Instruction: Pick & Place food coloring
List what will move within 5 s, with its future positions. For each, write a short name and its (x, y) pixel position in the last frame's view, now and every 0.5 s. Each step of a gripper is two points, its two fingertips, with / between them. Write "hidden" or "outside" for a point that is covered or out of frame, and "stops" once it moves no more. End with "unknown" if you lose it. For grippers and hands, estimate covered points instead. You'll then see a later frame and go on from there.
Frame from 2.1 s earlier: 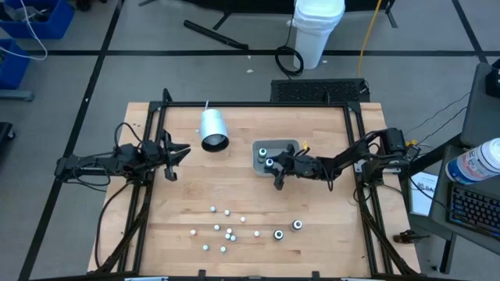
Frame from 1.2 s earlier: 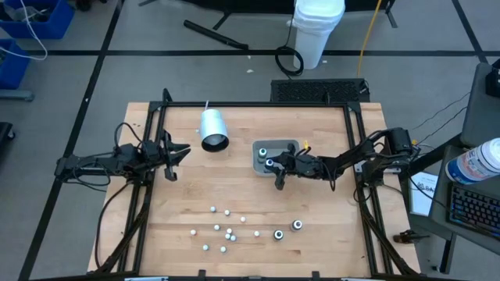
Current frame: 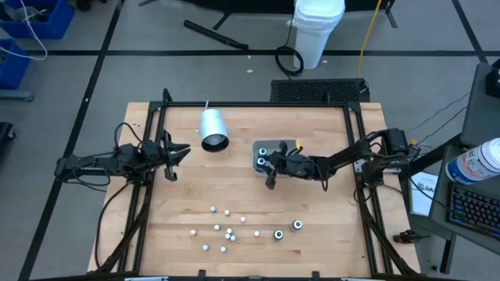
robot's right gripper: (256, 162)/(258, 157) (255, 164)/(257, 159) (254, 165)/(257, 157) (253, 165)/(256, 155) (256, 156)/(260, 144) (266, 157)/(269, 144) (265, 157)/(268, 145) (262, 156)/(265, 143) (256, 156)/(259, 143) stops

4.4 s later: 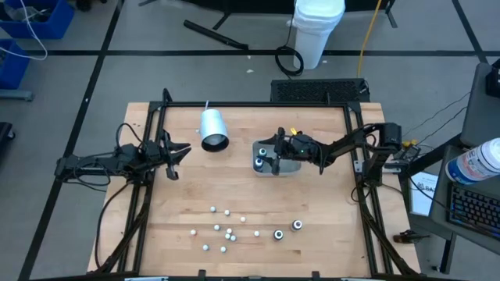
robot's right gripper: (257, 156)/(259, 144) (258, 154)/(261, 143) (258, 153)/(260, 144) (258, 150)/(260, 145) (255, 147)/(256, 142) (254, 149)/(256, 144) (255, 150)/(256, 144) (254, 151)/(256, 145) (252, 150)/(255, 141) (266, 144)/(268, 134) (290, 153)/(290, 153)

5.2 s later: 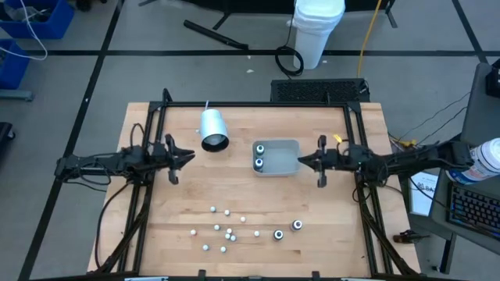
robot's left gripper: (196, 152)/(196, 156) (203, 161)/(204, 164) (228, 193)/(227, 197) (265, 222)/(262, 232) (281, 221)/(278, 238) (282, 228)/(277, 245) stops

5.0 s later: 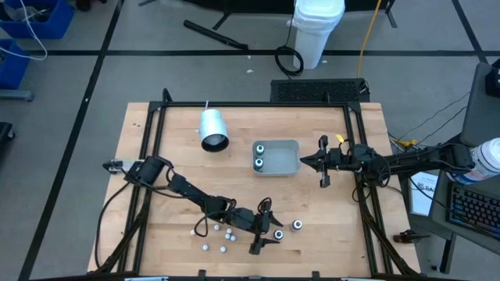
dark food coloring bottle: (278, 235) (278, 235) (278, 236) (269, 221) (267, 211) (268, 205) hidden hidden hidden hidden hidden
robot's left gripper: (284, 227)/(281, 243) (283, 232)/(281, 242) (284, 233)/(281, 241) (283, 217)/(280, 226) (279, 195)/(278, 197) (270, 200)/(269, 203) (235, 188)/(235, 188) (227, 183)/(227, 186) stops
robot's right gripper: (301, 161)/(301, 161) (301, 161)/(301, 161) (301, 161)/(301, 161) (301, 161)/(301, 161) (300, 161)/(300, 161) (300, 161)/(300, 161) (292, 170)/(292, 170) (263, 191)/(263, 183) (259, 205)/(260, 193) (264, 205)/(266, 194) (266, 208)/(268, 197)

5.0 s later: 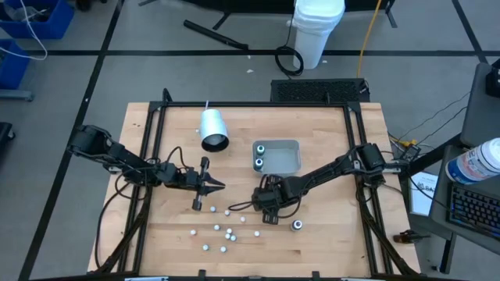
dark food coloring bottle: hidden hidden hidden (257, 192) (270, 162) (268, 151) (266, 156) (268, 162) (270, 168) (273, 172) (273, 172)
robot's left gripper: (226, 186)/(226, 188) (226, 186)/(226, 188) (226, 186)/(226, 188) (226, 187)/(226, 189) (227, 182)/(226, 184) (226, 182)/(226, 184) (226, 182)/(226, 184) (228, 177)/(228, 180) (254, 164)/(256, 174) (275, 165)/(275, 180) (280, 167)/(280, 176)
robot's right gripper: (266, 208)/(268, 197) (263, 205)/(264, 200) (258, 203)/(258, 198) (254, 198)/(253, 190) (269, 158)/(271, 151) (263, 152)/(265, 146) (261, 155)/(263, 150) (264, 165)/(266, 159) (266, 171)/(266, 165) (268, 175)/(269, 169) (268, 175)/(269, 169)

